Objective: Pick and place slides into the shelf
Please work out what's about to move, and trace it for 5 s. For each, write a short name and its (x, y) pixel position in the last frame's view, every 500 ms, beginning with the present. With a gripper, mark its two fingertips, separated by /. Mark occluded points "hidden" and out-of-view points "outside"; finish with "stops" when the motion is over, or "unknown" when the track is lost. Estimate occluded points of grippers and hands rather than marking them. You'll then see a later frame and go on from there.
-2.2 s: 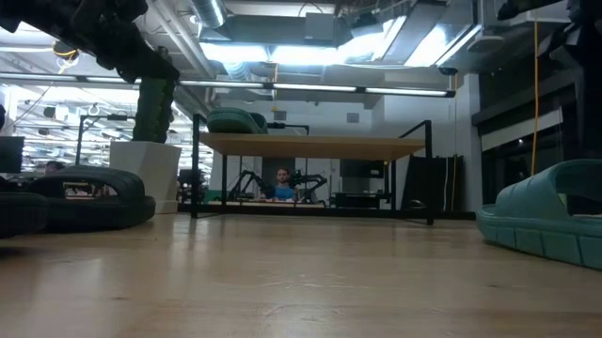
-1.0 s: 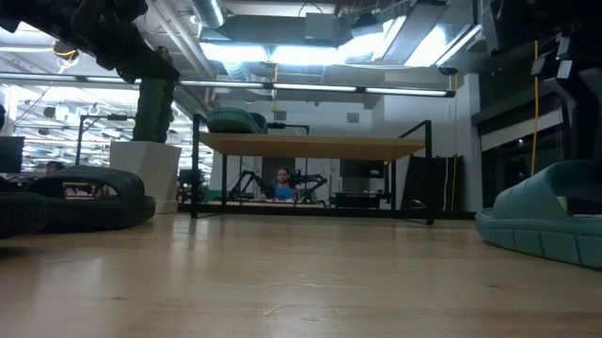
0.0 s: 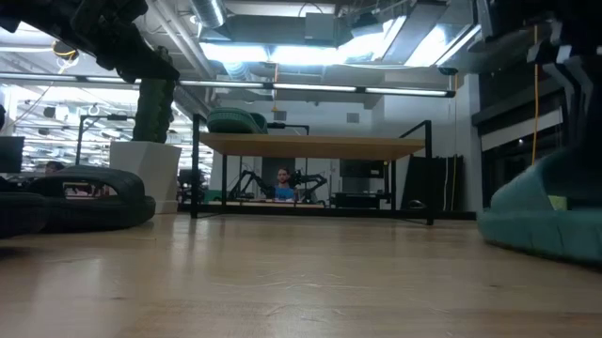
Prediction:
green slide sandal: (559, 208) (548, 148) (521, 91) (471, 51) (414, 42) (377, 55) (349, 79) (326, 87) (316, 100) (310, 87) (309, 93)
robot's left gripper: (179, 77)/(179, 77) (179, 77)/(179, 77) (179, 77)/(179, 77) (179, 77)/(179, 77) (177, 80)/(177, 80) (177, 80)/(177, 80) (177, 80)/(177, 80) (180, 74)/(180, 74) (183, 69)/(183, 69) (186, 62)/(186, 62) (188, 56)/(188, 56)
robot's right gripper: (592, 168)/(591, 167) (556, 103)/(555, 103) (516, 53)/(516, 53) (441, 23)/(441, 24) (388, 24)/(388, 24) (364, 51)/(365, 51) (342, 72)/(342, 71) (321, 71)/(321, 71) (315, 86)/(315, 86) (310, 71)/(310, 71) (310, 82)/(311, 82)

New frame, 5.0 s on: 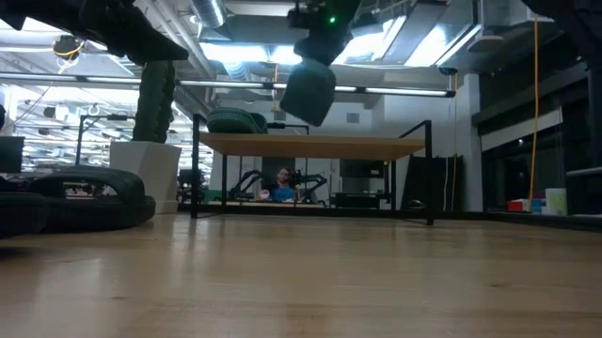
green slide sandal: (309, 93) (305, 111) (302, 120) (299, 119) (298, 119) (293, 123) stops
robot's left gripper: (188, 56)/(188, 56) (188, 56)/(188, 56) (188, 57)/(188, 57) (186, 61)/(186, 61) (186, 61)/(186, 61) (186, 61)/(186, 61) (186, 61)/(186, 61) (185, 63)/(185, 63) (182, 71)/(182, 71) (198, 35)/(198, 35) (251, 58)/(251, 58)
robot's right gripper: (310, 82)/(311, 82) (307, 106)/(307, 106) (302, 110)/(303, 109) (301, 110)/(302, 109) (297, 111)/(298, 110) (296, 112)/(301, 109) (293, 96)/(298, 93) (322, 75)/(322, 75) (327, 107)/(328, 107) (337, 65)/(338, 66) (358, 78)/(358, 79)

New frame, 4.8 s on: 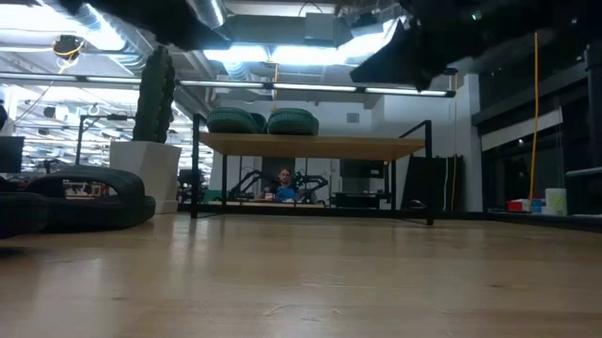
robot's left gripper: (229, 47)/(229, 47) (271, 78)/(271, 78) (281, 86)/(281, 86) (281, 86)/(281, 86) (276, 83)/(277, 89) (273, 90)/(274, 96) (283, 107)/(282, 113) (285, 109)/(284, 116) (282, 111)/(282, 113) (281, 112)/(281, 112) (276, 110)/(276, 111)
robot's right gripper: (351, 75)/(351, 75) (359, 82)/(359, 83) (358, 79)/(358, 79) (359, 79)/(359, 80) (359, 79)/(359, 80) (359, 79)/(359, 80) (358, 84)/(358, 84) stops

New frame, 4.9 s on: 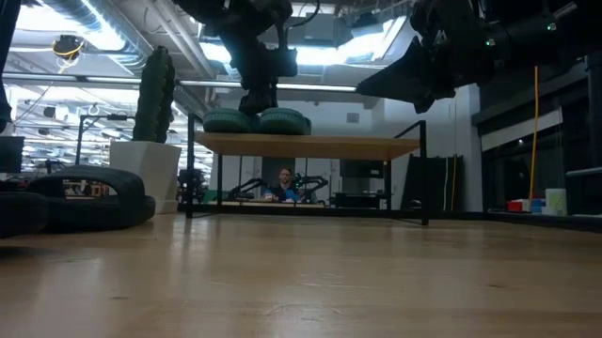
robot's left gripper: (275, 110)/(275, 111) (277, 108)/(276, 111) (275, 102)/(274, 108) (276, 63)/(276, 68) (248, 31)/(248, 31) (219, 54)/(218, 53) (194, 41)/(190, 37) (146, 23)/(136, 16) outside outside outside
robot's right gripper: (358, 87)/(358, 87) (358, 87)/(358, 87) (358, 87)/(358, 87) (358, 87)/(358, 87) (359, 85)/(359, 86) (383, 84)/(382, 85) (396, 74)/(395, 75) (396, 77)/(396, 79) (397, 79)/(396, 80) (398, 84)/(397, 85) (398, 84)/(397, 85)

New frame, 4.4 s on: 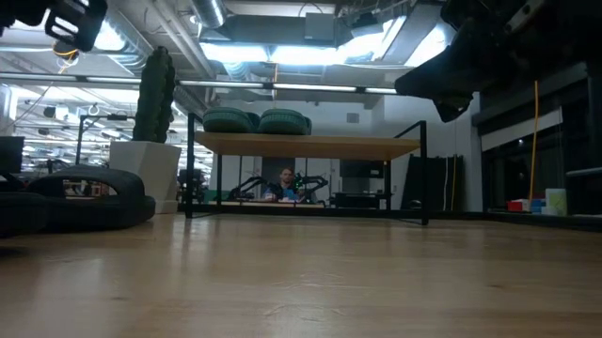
robot's left gripper: outside outside (23, 10)/outside outside outside outside outside outside outside outside outside
robot's right gripper: (398, 83)/(397, 84) (398, 84)/(397, 85) (398, 86)/(398, 86) (400, 89)/(399, 90) (400, 93)/(400, 94) stops

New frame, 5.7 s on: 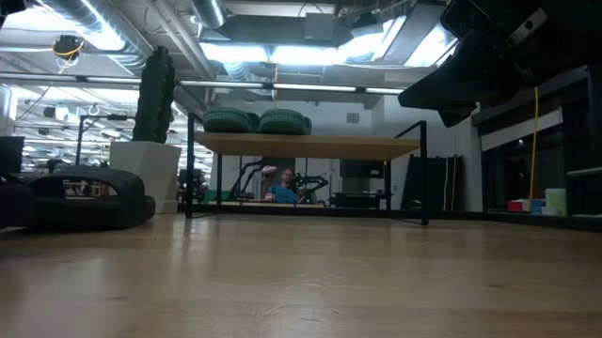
black slide sandal: (12, 205) (32, 130) (71, 59) (133, 90) (176, 109) (204, 88) (221, 85) (219, 85) (219, 84) (219, 72) (225, 75)
robot's left gripper: outside outside outside (135, 39)/(135, 39) (178, 59)/(178, 59) (201, 43)/(201, 43) (221, 45)/(221, 45) (218, 46)/(218, 46) (218, 44)/(218, 44) (222, 32)/(222, 32) (225, 37)/(225, 37)
robot's right gripper: (402, 97)/(401, 98) (402, 98)/(401, 99) (398, 86)/(398, 87) outside (318, 23)/(317, 22) (306, 22)/(301, 12) (295, 27)/(288, 11) (272, 46)/(266, 28) (277, 60)/(269, 42) (272, 50)/(265, 31) (268, 44)/(264, 32)

